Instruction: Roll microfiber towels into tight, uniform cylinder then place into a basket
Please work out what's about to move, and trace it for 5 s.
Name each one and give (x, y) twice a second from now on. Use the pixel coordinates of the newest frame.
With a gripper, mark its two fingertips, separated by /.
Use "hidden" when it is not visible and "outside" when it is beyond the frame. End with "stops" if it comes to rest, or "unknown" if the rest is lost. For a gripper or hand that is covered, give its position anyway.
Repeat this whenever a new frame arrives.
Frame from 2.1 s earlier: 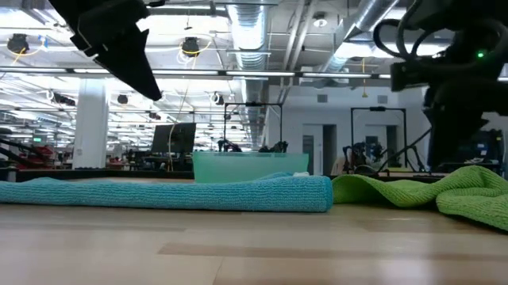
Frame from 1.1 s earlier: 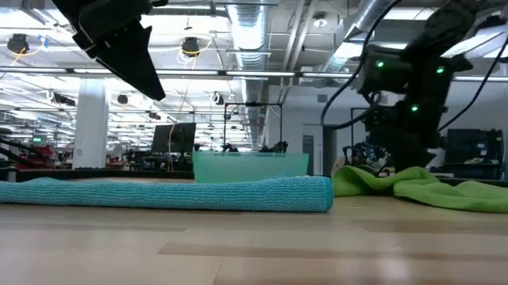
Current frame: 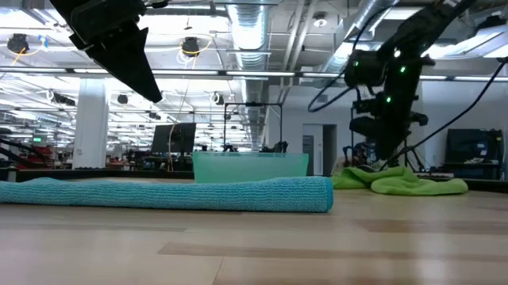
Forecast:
green microfiber towel: (397, 182) (397, 182) (400, 181) (405, 179) (410, 180) stops
left gripper: (156, 102)/(161, 99) (157, 101)/(162, 98) (157, 101)/(162, 98) (157, 101)/(162, 98) (158, 101)/(163, 98) (163, 100)/(169, 97) (166, 117)/(174, 112) (186, 119)/(193, 112) (193, 151)/(201, 148) (196, 187)/(203, 184) (220, 185)/(228, 184)
right gripper: (382, 159)/(378, 157) (403, 170)/(399, 167) (425, 184)/(418, 182) (436, 176)/(430, 173) (410, 149)/(406, 147) (348, 101)/(344, 98) (335, 85)/(331, 82) (336, 86)/(332, 82) (340, 92)/(336, 88) (342, 96)/(338, 92) (352, 127)/(348, 123)

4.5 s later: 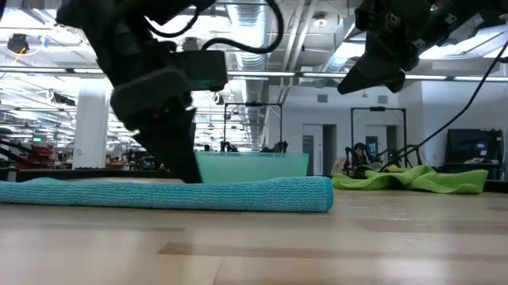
blue microfiber towel: (165, 192) (170, 191) (173, 189) (173, 189) (176, 189) (190, 190) (202, 190) (197, 194) (187, 199) stops
left gripper: (194, 187)/(202, 184) (218, 186)/(227, 184) (243, 177)/(252, 175) (250, 128)/(258, 125) (185, 73)/(194, 68) (174, 136)/(182, 132) (155, 183)/(165, 181) (141, 193)/(152, 191) (137, 181)/(146, 178) (137, 156)/(145, 152) (126, 154)/(133, 150)
right gripper: (341, 93)/(337, 89) (351, 125)/(347, 121) (357, 145)/(352, 142) (340, 125)/(335, 121) (311, 129)/(305, 124) (330, 167)/(323, 164) (340, 186)/(334, 184) (345, 188)/(338, 185) (322, 167)/(315, 164) (289, 137)/(284, 133) (273, 158)/(266, 154)

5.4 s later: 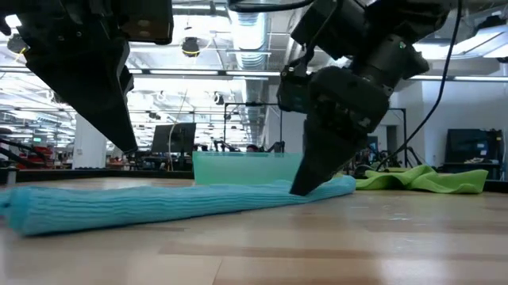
blue microfiber towel: (194, 200) (226, 213) (226, 213) (226, 213) (240, 216) (255, 220) (266, 222) (266, 222) (266, 222) (278, 219) (290, 215)
left gripper: (131, 154)/(137, 150) (136, 150)/(143, 146) (199, 137)/(206, 134) (241, 189)/(249, 184) (242, 192)/(250, 187) (243, 195)/(252, 190) (242, 195)/(251, 190) (233, 181)/(241, 176) (225, 166)/(232, 162) (225, 112)/(232, 107) (225, 58)/(233, 52)
right gripper: (299, 196)/(291, 192) (365, 197)/(354, 194) (392, 136)/(385, 132) (390, 162)/(386, 158) (361, 160)/(357, 157) (332, 158)/(328, 155) (312, 159)/(307, 156) (321, 173)/(316, 170) (331, 187)/(325, 183) (363, 130)/(355, 124) (395, 72)/(384, 64)

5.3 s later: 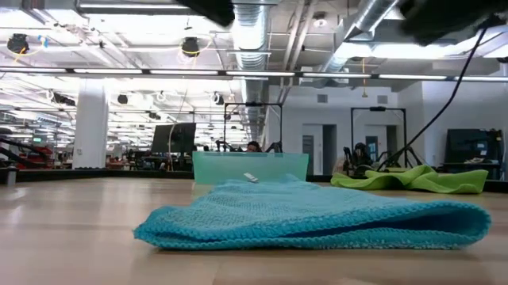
blue microfiber towel: (298, 212) (298, 212) (298, 212) (298, 212) (298, 212) (298, 212) (298, 212) (296, 214) (307, 205) (322, 165) (296, 129)
left gripper: (225, 25)/(233, 19) outside (149, 9)/(156, 6) (150, 30)/(159, 23) (157, 82)/(172, 70) (166, 146)/(189, 129) (176, 210)/(205, 188) (170, 240)/(199, 216) (178, 236)/(198, 216) (198, 209)/(208, 198) outside
right gripper: (414, 38)/(402, 28) (401, 11)/(389, 6) outside (491, 78)/(419, 74) (487, 105)/(413, 99) (481, 150)/(404, 139) (476, 194)/(394, 179) (466, 229)/(399, 207) (477, 222)/(437, 199) (503, 184)/(486, 165) outside

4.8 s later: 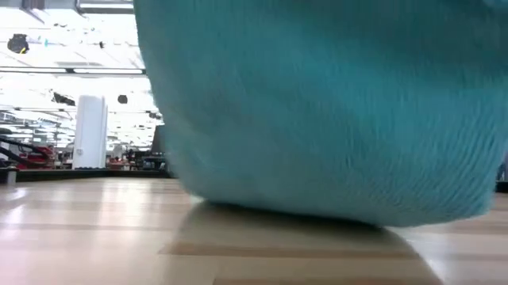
blue microfiber towel: (317, 127) (271, 137) (258, 162) (260, 170) (260, 175) (261, 179) (263, 184) (264, 190) stops
left gripper: outside outside (215, 81)/(223, 77) (225, 101)/(232, 98) (227, 112)/(234, 109) (222, 114)/(229, 111) (215, 113)/(222, 110) (209, 111)/(215, 109) (228, 116)/(233, 113) (240, 176)/(245, 173) (230, 189)/(236, 187)
right gripper: outside (371, 74)/(359, 67) (330, 127)/(323, 123) (323, 145)/(316, 141) (319, 155)/(313, 151) (317, 157)/(311, 153) (315, 157)/(309, 153) (312, 157)/(308, 154) (370, 123)/(365, 118) (343, 141)/(338, 137) (313, 184)/(307, 180)

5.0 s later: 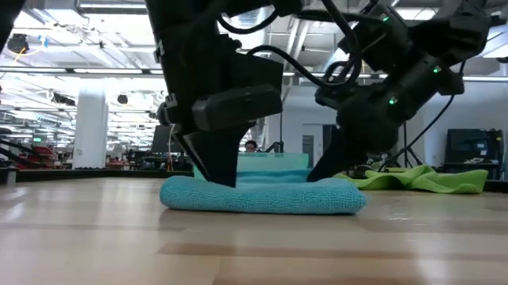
left gripper: (230, 189)/(236, 187) (232, 188)/(237, 186) (221, 154)/(226, 151) (204, 169)/(210, 167) (179, 173)/(186, 171) (188, 73)/(194, 70) outside (175, 22)/(180, 20) outside (176, 66)/(182, 64) (148, 45)/(154, 43)
right gripper: (313, 184)/(307, 180) (311, 184)/(306, 180) (311, 184)/(306, 180) (312, 184)/(306, 180) (313, 180)/(308, 177) (344, 87)/(339, 82) outside outside outside (399, 14)/(391, 9) (402, 21)/(395, 14)

